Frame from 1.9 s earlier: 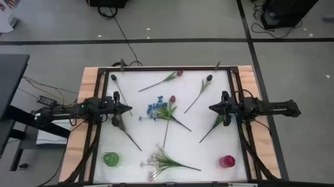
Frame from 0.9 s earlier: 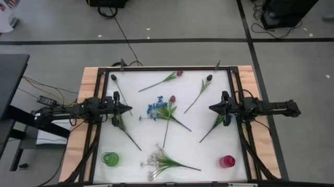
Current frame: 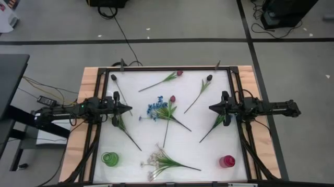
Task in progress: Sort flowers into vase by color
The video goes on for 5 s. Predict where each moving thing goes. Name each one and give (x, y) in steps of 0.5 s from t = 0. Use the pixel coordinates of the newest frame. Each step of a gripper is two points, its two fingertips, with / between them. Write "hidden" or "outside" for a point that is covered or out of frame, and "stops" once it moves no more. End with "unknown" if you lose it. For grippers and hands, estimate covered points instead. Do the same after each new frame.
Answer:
robot's left gripper: (132, 109)/(132, 109) (132, 109)/(132, 109) (132, 109)/(132, 109) (132, 108)/(132, 108) (132, 105)/(132, 105) (129, 97)/(129, 97) (127, 95)/(127, 95) (135, 94)/(135, 94) (140, 92)/(140, 92) (137, 90)/(139, 90) (137, 89)/(139, 90)
robot's right gripper: (209, 107)/(209, 107) (209, 107)/(209, 107) (209, 107)/(209, 107) (209, 107)/(209, 107) (210, 104)/(210, 103) (218, 88)/(218, 88) (209, 90)/(209, 90) (191, 92)/(191, 92) (194, 104)/(198, 104) (209, 118)/(216, 119) (215, 126)/(222, 128)

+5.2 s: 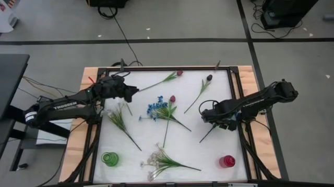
blue flower bunch: (221, 119) (221, 118) (218, 116) (208, 110) (194, 97) (185, 88) (186, 79) (188, 78) (189, 81) (190, 82) (197, 88)
robot's left gripper: (137, 87)/(139, 90) (137, 88)/(139, 90) (138, 90)/(139, 94) (138, 91)/(139, 96) (141, 90)/(142, 95) (156, 91)/(157, 95) (180, 91)/(180, 96) (185, 94)/(185, 96) (184, 98)/(184, 98) stops
robot's right gripper: (212, 124)/(219, 127) (215, 117)/(221, 121) (217, 119)/(218, 119) (203, 111)/(203, 111) (193, 100)/(193, 100) (187, 94)/(187, 94) (184, 84)/(184, 84) (183, 83)/(184, 82) (186, 86)/(187, 82) (185, 95)/(186, 89) (186, 91)/(186, 90)

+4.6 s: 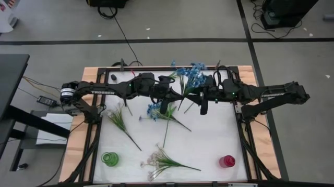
blue flower bunch: (190, 82) (199, 90) (207, 98) (218, 108) (231, 121) (244, 134) (255, 134) (258, 136) (252, 140) (244, 143) (240, 144)
pink glass vase: (227, 162) (227, 162) (227, 162) (227, 162) (227, 162) (227, 162) (227, 162) (227, 162) (226, 159) (225, 156) (225, 154)
robot's left gripper: (183, 98)/(183, 98) (181, 94)/(181, 97) (166, 87)/(166, 94) (162, 84)/(162, 92) stops
robot's right gripper: (185, 95)/(185, 90) (186, 90)/(186, 90) (196, 101)/(196, 100) (213, 127)/(213, 126) (228, 140)/(228, 139) (239, 145)/(239, 145) (246, 135)/(245, 135) (250, 145)/(249, 144) (243, 150)/(243, 149) (237, 149)/(237, 148) (237, 151)/(235, 147)

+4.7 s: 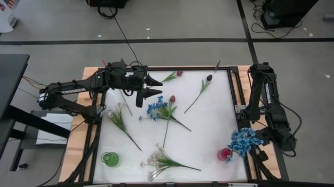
blue flower bunch: (242, 143) (239, 144) (236, 144) (233, 144) stops
robot's left gripper: (163, 85)/(162, 92) (163, 85)/(162, 92) (163, 85)/(162, 92) (163, 85)/(162, 92) (163, 84)/(162, 92) (163, 85)/(162, 92) (163, 81)/(163, 88) (159, 72)/(162, 76) (156, 81)/(160, 84) stops
robot's right gripper: (236, 148)/(236, 148) (238, 153)/(234, 148) (241, 145)/(239, 139) (230, 115)/(231, 111) (225, 91)/(227, 89) (202, 82)/(205, 80) (183, 78)/(186, 77) (187, 79)/(191, 79) (188, 74)/(192, 74) stops

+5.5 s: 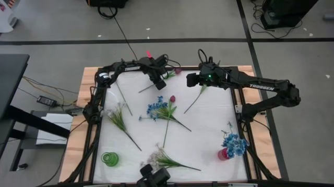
red tulip: (164, 79) (173, 66) (181, 58) (187, 61) (188, 66) (190, 74) (192, 89) (210, 95) (236, 99) (255, 112) (250, 116)
robot's left gripper: (158, 83)/(158, 83) (165, 73)/(165, 74) (176, 67)/(176, 67) (179, 73)/(179, 73) (167, 62)/(167, 66) (155, 81)/(154, 86) (156, 86)/(155, 92) stops
robot's right gripper: (187, 77)/(191, 76) (185, 78)/(189, 77) (181, 62)/(184, 61) (180, 64)/(181, 64) (182, 69)/(182, 69) (183, 78)/(183, 78) (186, 93)/(186, 93) (207, 100)/(207, 100) (233, 98)/(233, 98) (250, 122)/(250, 122) (244, 125)/(243, 125)

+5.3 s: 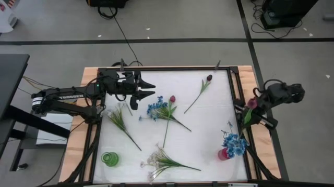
red tulip: (248, 118) (244, 125) (248, 131) (244, 137) (243, 140) (241, 138) (240, 136) stops
pink glass vase: (225, 154) (225, 154) (225, 154) (226, 152) (226, 149) stops
robot's right gripper: (242, 128)/(242, 128) (240, 134)/(239, 134) (246, 139)/(246, 139) (240, 144)/(240, 144) (242, 146)/(240, 145) (247, 144)/(242, 141) (244, 144)/(238, 140) (247, 134)/(239, 128) (231, 114)/(227, 106) (214, 90)/(215, 85) (206, 87)/(207, 84)

